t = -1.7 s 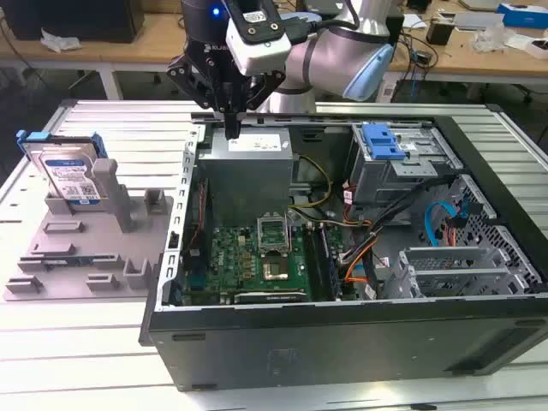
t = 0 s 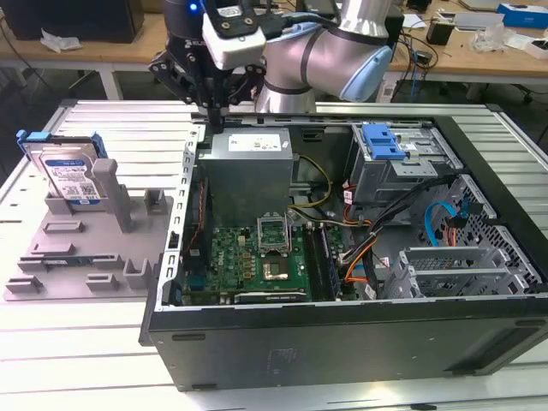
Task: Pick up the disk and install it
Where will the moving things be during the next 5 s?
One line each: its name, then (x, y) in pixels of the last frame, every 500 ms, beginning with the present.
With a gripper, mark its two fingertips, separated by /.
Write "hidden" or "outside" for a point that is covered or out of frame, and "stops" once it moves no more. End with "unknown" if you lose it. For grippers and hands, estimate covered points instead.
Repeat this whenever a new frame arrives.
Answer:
gripper: (232, 130)/(231, 130) (214, 125)/(213, 125) (194, 121)/(194, 121) (172, 120)/(172, 120) (149, 119)/(149, 119) (131, 118)/(131, 118) (117, 116)/(116, 116) (103, 113)/(102, 113) (89, 110)/(89, 110) (79, 108)/(78, 108) (78, 108)/(77, 108)

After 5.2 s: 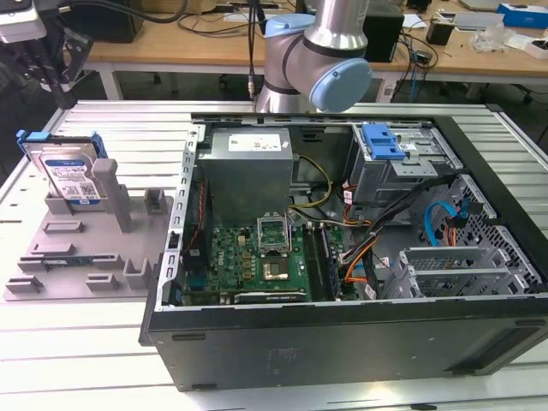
gripper: (77, 108)/(77, 108) (77, 108)/(76, 108) (76, 108)/(75, 108) (75, 108)/(74, 108) (70, 108)/(70, 108) (69, 109)/(69, 109) (72, 109)/(65, 110) (81, 106)/(55, 111) stops

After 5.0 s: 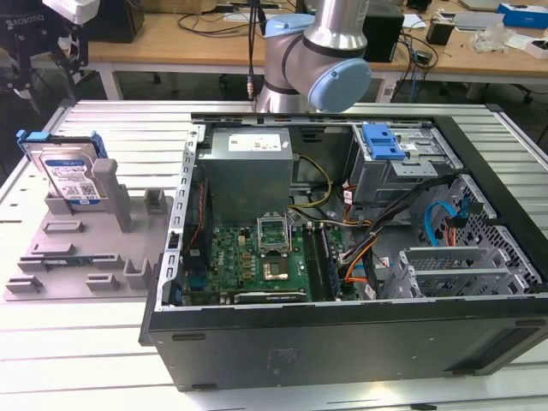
gripper: (82, 102)/(52, 114) (80, 102)/(53, 115) (79, 103)/(55, 117) (78, 104)/(57, 119) (77, 105)/(59, 121) (77, 106)/(61, 122) (76, 106)/(62, 122) (77, 105)/(64, 120) (68, 106)/(55, 122) stops

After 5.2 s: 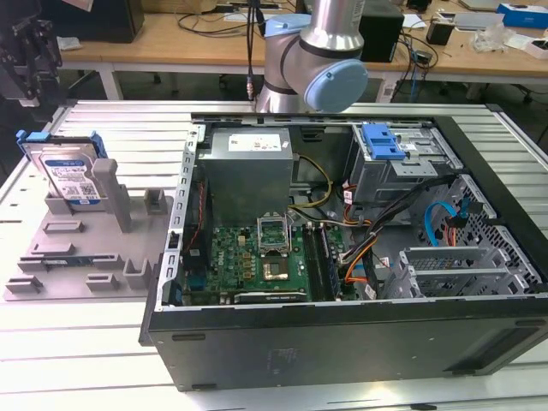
gripper: (64, 107)/(53, 123) (61, 108)/(50, 124) (59, 109)/(48, 125) (55, 110)/(43, 126) (54, 111)/(42, 127) (53, 113)/(42, 129) (53, 116)/(41, 133) stops

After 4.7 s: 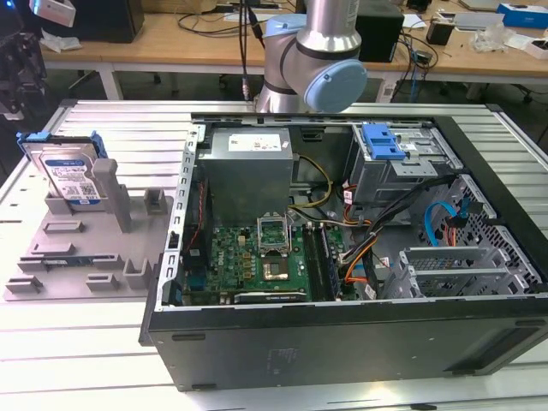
gripper: (50, 117)/(39, 134) (51, 119)/(40, 136) (52, 121)/(41, 138) (53, 123)/(42, 140) (52, 126)/(41, 143) (52, 130)/(41, 147) (54, 129)/(43, 146) (54, 131)/(43, 148) (53, 133)/(42, 150) stops

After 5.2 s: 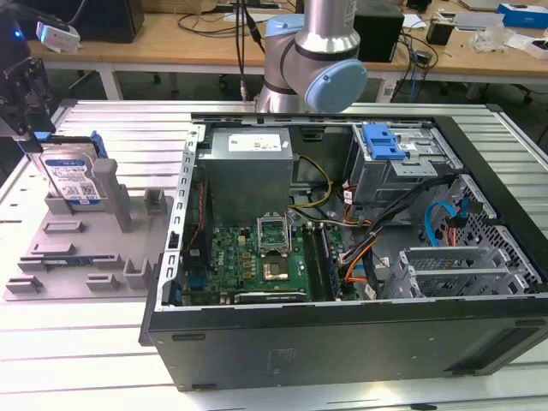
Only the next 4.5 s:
gripper: (55, 136)/(45, 153) (56, 139)/(45, 156) (57, 144)/(48, 158) (58, 147)/(50, 161) (59, 149)/(50, 163) (59, 149)/(51, 163) (59, 150)/(51, 164) stops

